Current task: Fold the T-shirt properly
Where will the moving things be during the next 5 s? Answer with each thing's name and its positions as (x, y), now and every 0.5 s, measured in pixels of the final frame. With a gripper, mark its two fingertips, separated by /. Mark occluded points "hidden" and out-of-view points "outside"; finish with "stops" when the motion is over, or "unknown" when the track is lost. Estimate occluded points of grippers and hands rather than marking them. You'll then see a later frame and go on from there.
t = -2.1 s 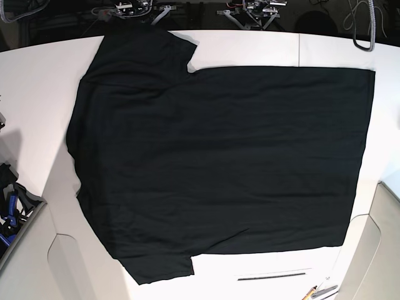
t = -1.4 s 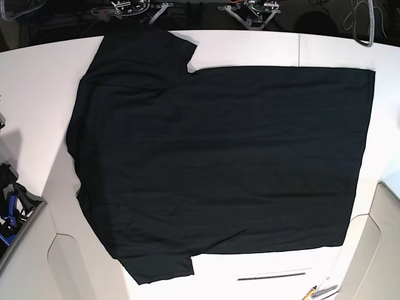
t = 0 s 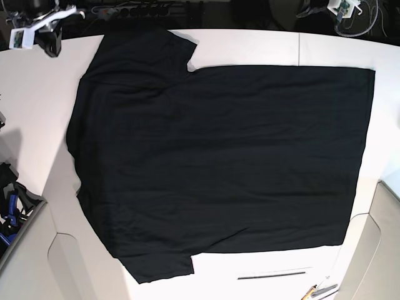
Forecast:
black T-shirt with sun print: (210, 156) (210, 156) (210, 156) (210, 156) (210, 156) (210, 156) (211, 154) (214, 150) (217, 132) (216, 146) (214, 156)
robot's left gripper: (292, 14)/(291, 13) (295, 37)/(282, 27) (296, 43)/(281, 32) (304, 49)/(288, 38) (373, 90)/(352, 88) (373, 82)/(358, 86) (361, 81)/(356, 83) (372, 79)/(372, 80) (386, 62)/(386, 62) (396, 102)/(395, 103) (378, 127)/(377, 127)
robot's right gripper: (59, 54)/(59, 54) (57, 75)/(54, 72) (79, 95)/(68, 86) (95, 96)/(91, 93) (93, 95)/(93, 94) (93, 94)/(93, 94) (93, 94)/(93, 94) (94, 85)/(93, 85) (87, 52)/(86, 52) (79, 97)/(78, 97) (82, 139)/(81, 139)

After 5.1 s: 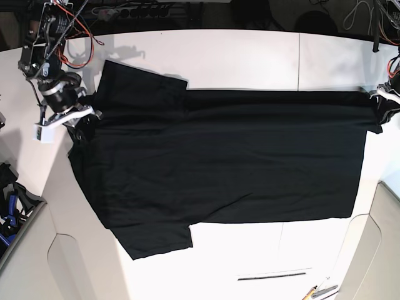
black T-shirt with sun print: (214, 157) (215, 161) (215, 161) (215, 161) (214, 156) (210, 125) (209, 118) stops
robot's left gripper: (376, 125)/(375, 125) (380, 129)/(379, 130) (387, 132)/(375, 133) (362, 128)/(361, 127) (349, 112)/(348, 112) (350, 76)/(350, 76) (359, 80)/(353, 81) (367, 96)/(356, 95) (368, 97)/(357, 96) (368, 100)/(357, 99) (379, 138)/(367, 138)
robot's right gripper: (88, 144)/(87, 144) (96, 166)/(95, 166) (101, 172)/(84, 170) (94, 156)/(93, 156) (94, 129)/(94, 129) (82, 90)/(82, 90) (78, 94)/(77, 94) (59, 170)/(42, 171) (82, 174)/(69, 172) (90, 171)/(88, 170) (90, 171)/(90, 171)

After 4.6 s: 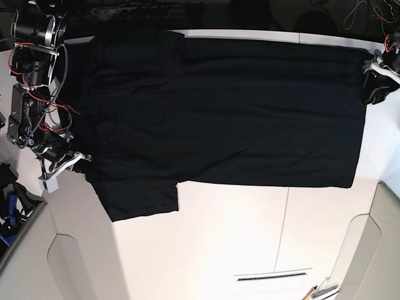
black T-shirt with sun print: (209, 115) (209, 115) (209, 115) (209, 115) (209, 115) (209, 114) (209, 100) (208, 90) (207, 87) stops
robot's left gripper: (369, 105)/(358, 104) (382, 146)/(370, 146) (362, 172)/(351, 174) (355, 183)/(341, 187) (344, 184)/(337, 186) (347, 193)/(346, 194) (366, 164)/(366, 165) (363, 135)/(362, 135) (366, 135)/(359, 138) stops
robot's right gripper: (90, 170)/(89, 170) (91, 171)/(90, 171) (91, 171)/(90, 171) (91, 171)/(90, 171) (91, 172)/(90, 171) (88, 181)/(87, 181) (78, 150)/(77, 150) (70, 123)/(69, 123) (73, 131)/(63, 133) (81, 166)/(63, 166) (106, 152)/(106, 153)

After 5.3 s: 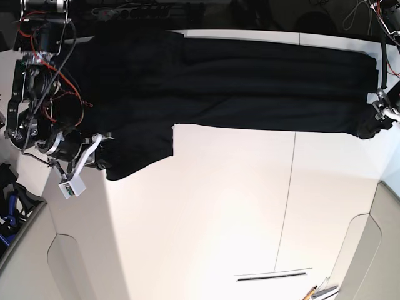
black T-shirt with sun print: (207, 88) (209, 81) (209, 80) (209, 80) (209, 80) (209, 80) (209, 80) (206, 80) (196, 80) (182, 79) (166, 79)
robot's left gripper: (366, 135)/(359, 138) (365, 135)/(359, 138) (366, 135)/(359, 138) (382, 132)/(376, 136) (375, 99)/(366, 105) (371, 98)/(362, 104) (365, 101)/(355, 106) (353, 106)/(351, 107) (340, 116)/(339, 116) (279, 120)/(278, 120) (199, 98)/(198, 97)
robot's right gripper: (112, 166)/(111, 166) (147, 97)/(146, 97) (152, 67)/(141, 74) (145, 99)/(127, 109) (137, 107)/(120, 114) (137, 108)/(120, 115) (137, 109)/(120, 116) (137, 109)/(120, 116) (100, 114)/(83, 119) (39, 118)/(23, 119) (41, 119)/(24, 120)

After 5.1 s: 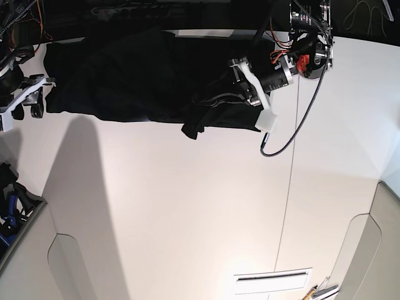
black T-shirt with sun print: (162, 79) (162, 79) (162, 79) (162, 79) (162, 79) (164, 79) (168, 79) (176, 79) (202, 81) (227, 83) (228, 83)
robot's left gripper: (199, 100)/(197, 98) (202, 109)/(195, 102) (244, 119)/(234, 113) (248, 119)/(238, 114) (249, 120)/(239, 114) (265, 133)/(255, 128) (273, 118)/(264, 113) (283, 87)/(280, 85) (282, 81)/(279, 80) stops
robot's right gripper: (41, 119)/(24, 120) (43, 120)/(27, 121) (33, 109)/(14, 108) (58, 107)/(45, 104) (67, 101)/(55, 98) (71, 98)/(59, 96) (78, 95)/(76, 95) (96, 106)/(94, 107) (202, 120)/(201, 121) (252, 108)/(250, 110) (278, 116)/(268, 125)

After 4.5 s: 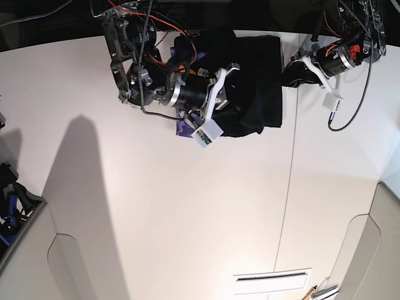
black T-shirt with sun print: (227, 83) (228, 83) (229, 84) (229, 84) (229, 84) (229, 84) (230, 84) (230, 87) (230, 95) (179, 133) (120, 149)
robot's left gripper: (282, 81)/(279, 80) (282, 82)/(278, 81) (319, 102)/(314, 101) (308, 124)/(301, 118) (231, 92)/(224, 82) (284, 87)/(275, 81) (321, 106)/(319, 106) (321, 106)/(319, 106) (321, 107)/(319, 106) (320, 106)/(319, 106) (317, 108)/(316, 107)
robot's right gripper: (252, 108)/(250, 110) (278, 116)/(268, 125) (250, 150)/(239, 159) (189, 177)/(189, 177) (186, 176)/(186, 176) (187, 176)/(187, 176) (223, 120)/(223, 120) (248, 86)/(248, 86) (241, 79)/(241, 79) (178, 148)/(178, 148) (104, 154)/(104, 154)

